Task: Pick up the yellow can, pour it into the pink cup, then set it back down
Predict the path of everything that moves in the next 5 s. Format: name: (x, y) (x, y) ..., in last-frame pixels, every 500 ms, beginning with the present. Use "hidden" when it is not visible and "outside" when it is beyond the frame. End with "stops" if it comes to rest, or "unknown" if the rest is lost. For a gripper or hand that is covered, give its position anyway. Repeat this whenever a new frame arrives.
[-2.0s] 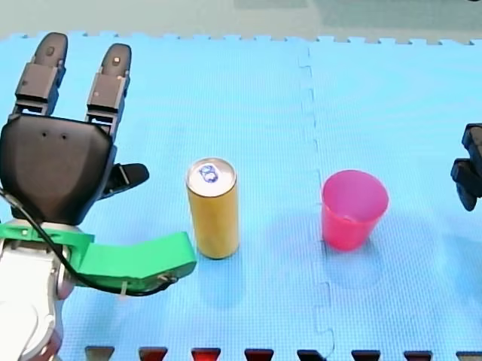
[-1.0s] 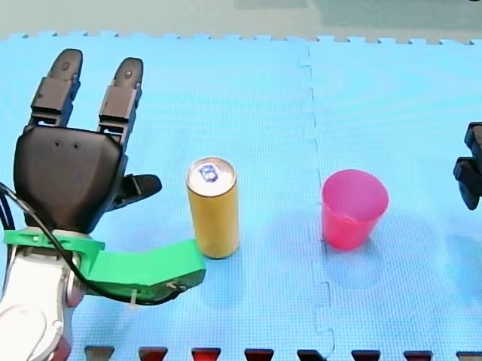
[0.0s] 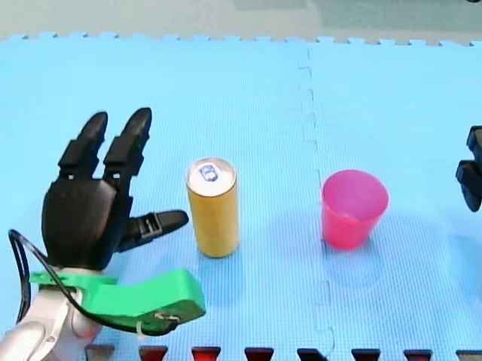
robot's left hand: (153, 171) (174, 186) (180, 189) (188, 191) (201, 192) (215, 203) (220, 210) (218, 205) (223, 193) (234, 189) (239, 198)

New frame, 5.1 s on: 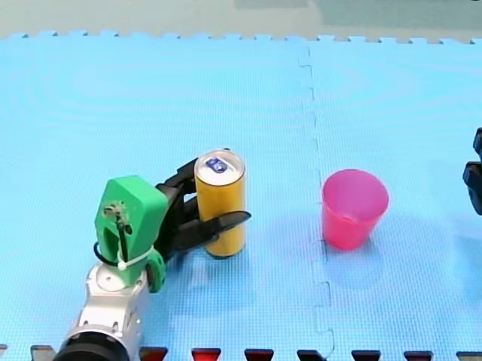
yellow can: (221, 203) (219, 195) (215, 188) (220, 167) (234, 136) (248, 109) (259, 97) (274, 101) (285, 112) (288, 119) (288, 118)
robot's left hand: (239, 197) (237, 198) (231, 197) (234, 174) (238, 149) (252, 109) (252, 107) (261, 108) (272, 120) stops
robot's right hand: (470, 182) (471, 182) (470, 182) (468, 183) (465, 183) (461, 183) (458, 184) (455, 181) stops

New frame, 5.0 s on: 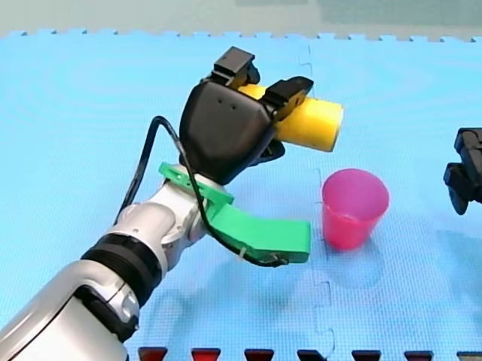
yellow can: (288, 118) (287, 118) (287, 119) (288, 118) (288, 116) (283, 112) (259, 114) (236, 125) (226, 136) (221, 147) (225, 168)
robot's left hand: (271, 122) (269, 122) (270, 123) (271, 122) (272, 121) (269, 117) (257, 112) (240, 138) (238, 143) (236, 155) (237, 169)
robot's right hand: (451, 181) (451, 181) (451, 181) (451, 181) (451, 181) (453, 181) (456, 181) (458, 180) (458, 180) stops

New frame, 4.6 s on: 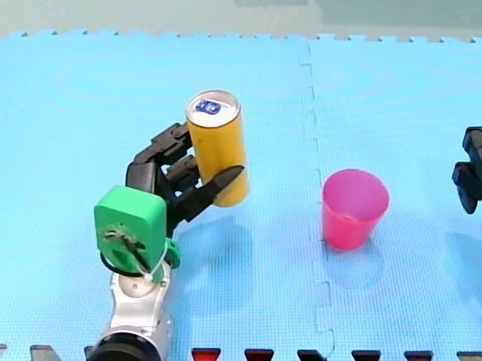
yellow can: (219, 148) (226, 173) (230, 193) (227, 200) (220, 204) (212, 209) (204, 212) (201, 213) (200, 212) (199, 210) (200, 208)
robot's left hand: (235, 155) (237, 176) (237, 203) (239, 209) (232, 213) (223, 216) (214, 220) (211, 222) (211, 223) (210, 220) (199, 217)
robot's right hand: (460, 180) (462, 181) (467, 181) (470, 182) (472, 182) (475, 181) stops

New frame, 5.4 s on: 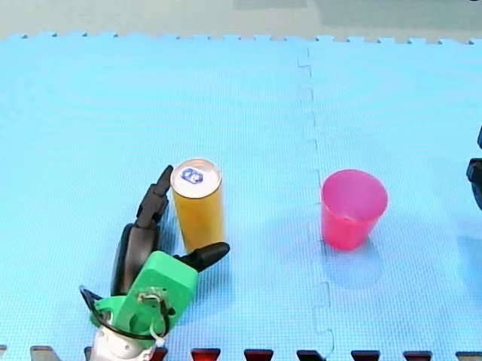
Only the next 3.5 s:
robot's left hand: (193, 218) (191, 217) (170, 211) (156, 213) (143, 209) (148, 208) stops

